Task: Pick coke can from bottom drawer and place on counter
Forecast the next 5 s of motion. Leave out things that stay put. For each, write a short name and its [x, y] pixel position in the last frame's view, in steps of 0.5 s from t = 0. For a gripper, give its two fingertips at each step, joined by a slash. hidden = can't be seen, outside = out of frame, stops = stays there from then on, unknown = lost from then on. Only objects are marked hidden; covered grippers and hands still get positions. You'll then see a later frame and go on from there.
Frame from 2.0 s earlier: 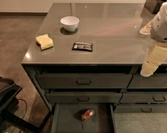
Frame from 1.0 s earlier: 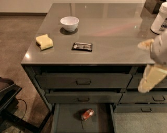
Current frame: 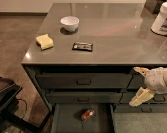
robot gripper: [134, 68]/[130, 104] [130, 78]/[124, 111] [120, 90]/[113, 118] [115, 97]/[106, 122] [114, 99]/[104, 124] [107, 106]/[96, 127] [104, 110]/[93, 130] [103, 109]/[92, 128] [102, 109]/[90, 127] [99, 109]/[88, 127] [97, 110]/[87, 127]

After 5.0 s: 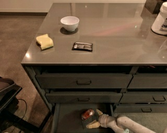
red coke can: [88, 115] [88, 115] [88, 115] [87, 114] [86, 112] [85, 112] [84, 111] [84, 112] [83, 112] [82, 112] [82, 113]
robot gripper: [97, 110]/[87, 127] [96, 108]/[86, 125] [94, 107]/[85, 123] [93, 107]/[83, 122] [92, 106]/[82, 121] [91, 106]/[80, 121] [89, 105]/[79, 120] [88, 104]/[78, 119] [88, 104]/[77, 119] [87, 105]/[76, 120] [87, 106]/[75, 121]

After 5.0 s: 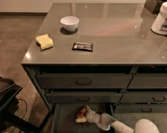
red coke can: [82, 113] [81, 113] [80, 112] [69, 108] [74, 106] [71, 108] [70, 109] [72, 108] [73, 107] [71, 108] [71, 108]
robot gripper: [87, 106]/[75, 121] [86, 107]/[75, 121] [83, 107]/[74, 117] [80, 112]/[78, 115] [80, 112]/[79, 114] [80, 112]/[79, 114] [79, 113]/[79, 114] [82, 111]/[76, 120] [85, 109]/[74, 125] [83, 107]/[70, 123] [80, 105]/[67, 121]

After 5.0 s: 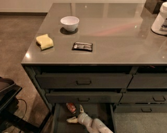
red coke can: [71, 108] [72, 107] [72, 107] [72, 107] [71, 108] [70, 108] [68, 108] [68, 108] [68, 108] [70, 110] [75, 115]
robot gripper: [80, 105]/[67, 121] [78, 104]/[64, 119] [76, 103]/[63, 119] [76, 103]/[64, 119] [76, 103]/[64, 119] [73, 104]/[65, 115] [71, 105]/[66, 112] [71, 105]/[66, 113] [71, 105]/[66, 113] [73, 108]/[68, 115] [78, 112]/[74, 121]

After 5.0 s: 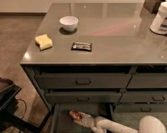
red coke can: [75, 115] [75, 117] [77, 117] [86, 120] [93, 119] [94, 117] [94, 111] [95, 108] [97, 105] [95, 102] [94, 99]
robot gripper: [78, 112]/[74, 121] [78, 114]/[74, 122] [80, 114]/[76, 123] [89, 116]/[85, 126] [95, 116]/[92, 126] [97, 112]/[94, 123] [96, 107]/[95, 118] [97, 104]/[96, 116] [99, 101]/[98, 113] [96, 96]/[96, 110] [95, 94]/[96, 108]

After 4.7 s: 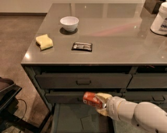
red coke can: [94, 100] [94, 99] [95, 92] [96, 81] [96, 74] [97, 71] [99, 61] [102, 48] [104, 42] [104, 41] [106, 39]
robot gripper: [95, 95]/[96, 109] [95, 94]/[96, 108] [95, 86]/[98, 101] [96, 76]/[100, 90] [97, 68]/[101, 83] [97, 65]/[102, 80] [99, 55]/[105, 69] [101, 42]/[108, 56] [102, 36]/[109, 49] [102, 34]/[109, 48] [104, 33]/[111, 46]

